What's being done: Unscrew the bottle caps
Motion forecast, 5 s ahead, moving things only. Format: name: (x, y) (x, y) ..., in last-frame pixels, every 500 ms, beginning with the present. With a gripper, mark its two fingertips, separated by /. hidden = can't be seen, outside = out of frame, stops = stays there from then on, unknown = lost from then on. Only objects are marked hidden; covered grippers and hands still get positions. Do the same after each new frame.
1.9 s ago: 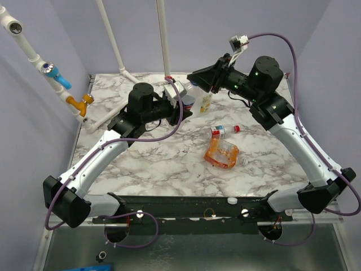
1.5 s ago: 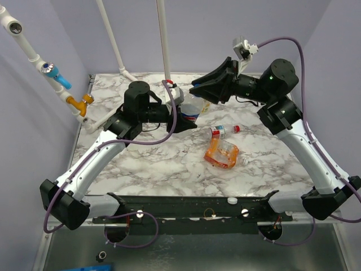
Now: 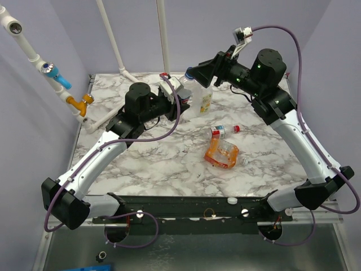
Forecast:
clear Pepsi bottle with blue label: (184, 98) (184, 97) (186, 108) (188, 119) (186, 119) (183, 118) (180, 117) stops
blue bottle cap: (190, 73) (190, 74) (193, 84) (197, 94) (201, 92) (204, 92) hidden hidden hidden (244, 147) (244, 147)
robot's left gripper: (185, 100)/(190, 105) (186, 100)/(190, 105) (190, 105)/(193, 110) (197, 128)/(196, 133) (195, 125)/(195, 131) (190, 126)/(191, 132) (183, 124)/(185, 130) stops
robot's right gripper: (188, 69)/(199, 64) (186, 69)/(190, 67) (187, 74)/(190, 70) (193, 98)/(193, 92) (195, 96)/(195, 89) (200, 89)/(201, 83) (211, 109)/(215, 107) (240, 125)/(244, 126) (243, 143)/(247, 145) (241, 138)/(251, 145) (221, 97)/(235, 97)

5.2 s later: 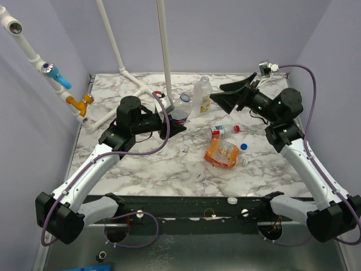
robot's left gripper: (184, 122)/(187, 127) (185, 122)/(188, 128) (185, 123)/(188, 129) (172, 118)/(184, 134) (156, 119)/(172, 133) (157, 122)/(174, 133) (160, 121)/(176, 133) (160, 121)/(176, 132) (160, 119)/(176, 131) (160, 116)/(176, 128) (160, 115)/(177, 128)
robot's right gripper: (210, 95)/(219, 86) (183, 100)/(186, 87) (177, 97)/(179, 93) (178, 94)/(181, 89) (176, 96)/(180, 93) (173, 98)/(178, 95) (171, 101)/(180, 95) (167, 102)/(179, 92) (167, 96)/(183, 85) (196, 88)/(215, 91) (222, 114)/(237, 127)

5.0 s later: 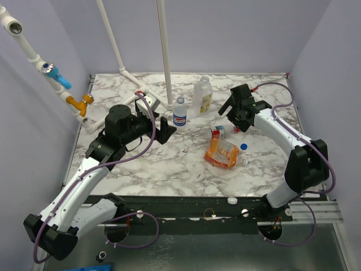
clear water bottle with red label: (221, 132) (221, 132) (220, 131) (222, 130) (225, 126) (219, 114) (201, 109) (186, 111) (180, 110) stops
red bottle cap: (236, 129) (236, 129) hidden hidden hidden hidden (210, 83) (190, 87) (182, 88) hidden (185, 92)
robot's left gripper: (160, 115)/(176, 128) (161, 116)/(177, 129) (162, 116)/(178, 129) (165, 117)/(179, 130) (173, 114)/(186, 128) (187, 125)/(195, 137) (188, 119)/(197, 129) (184, 114)/(196, 123) (183, 118)/(193, 126) (184, 118)/(192, 125) (178, 113)/(186, 123)
robot's right gripper: (222, 114)/(237, 126) (228, 121)/(240, 134) (227, 120)/(236, 132) (231, 124)/(235, 129) (238, 112)/(241, 117) (232, 89)/(236, 92) (204, 85)/(209, 84) (182, 90)/(187, 88) (179, 89)/(184, 87) (178, 89)/(186, 86) (170, 74)/(186, 71)

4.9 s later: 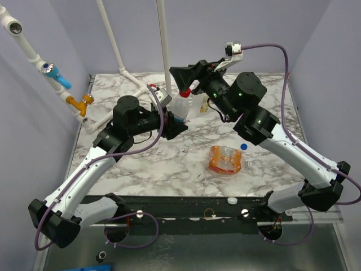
clear water bottle with red label: (179, 112) (177, 109) (177, 110) (179, 112) (180, 116) (176, 107) (175, 106) (177, 109) (183, 117) (184, 124) (180, 115)
red bottle cap: (185, 92) hidden hidden (182, 89) (185, 93) (180, 87) (179, 87) hidden hidden (193, 102) (191, 97)
robot's left gripper: (180, 116)/(187, 126) (175, 111)/(184, 120) (176, 111)/(185, 121) (185, 120)/(190, 130) (186, 122)/(191, 132) (174, 109)/(183, 119) (173, 108)/(182, 117) (175, 110)/(184, 119) (190, 127)/(193, 138) (190, 133)/(192, 143) (178, 115)/(185, 125)
robot's right gripper: (171, 69)/(187, 66) (172, 85)/(181, 83) (174, 86)/(181, 85) (172, 93)/(176, 88) (176, 100)/(183, 86) (178, 77)/(191, 70) (172, 82)/(182, 77) (174, 83)/(179, 81) (184, 98)/(184, 93) (188, 108)/(189, 89) (182, 77)/(196, 68)

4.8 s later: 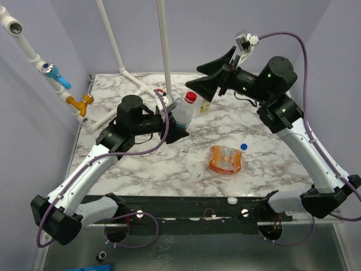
clear water bottle with red label: (182, 117) (177, 111) (175, 109) (178, 111) (181, 121) (182, 122) (182, 124) stops
red bottle cap: (191, 97) hidden hidden hidden (191, 102) (191, 99) (195, 92) (200, 84) hidden hidden hidden
robot's left gripper: (184, 122)/(189, 133) (174, 112)/(182, 121) (174, 111)/(181, 121) (175, 112)/(183, 122) (188, 128)/(190, 140) (187, 128)/(190, 139) (187, 127)/(190, 139) (186, 135)/(188, 146) (185, 133)/(187, 145) stops
robot's right gripper: (187, 82)/(197, 68) (175, 86)/(188, 79) (174, 87)/(184, 83) (176, 87)/(180, 85) (182, 106)/(182, 100) (183, 102)/(184, 96) (183, 100)/(185, 94) (191, 86)/(193, 79) (226, 103)/(231, 103) (240, 130)/(245, 132) (240, 135)/(244, 137)

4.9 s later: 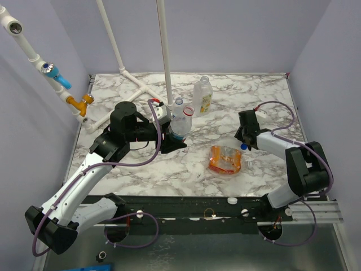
clear water bottle with red label: (180, 126) (180, 126) (180, 126) (180, 126) (180, 126) (179, 125) (188, 121) (197, 121) (202, 125) stops
robot's left gripper: (185, 132)/(187, 144) (185, 132)/(187, 144) (185, 132)/(187, 144) (183, 133)/(187, 144) (183, 132)/(187, 142) (183, 131)/(187, 142) (177, 125)/(186, 143) (171, 129)/(182, 147) stops
robot's right gripper: (240, 135)/(245, 137) (237, 134)/(246, 138) (233, 113)/(244, 119) (214, 96)/(219, 89) (187, 111)/(188, 97) (177, 107)/(178, 103) (183, 105)/(186, 101) (197, 109)/(202, 106) (197, 111)/(203, 109) (197, 114)/(204, 112) (193, 115)/(208, 110)

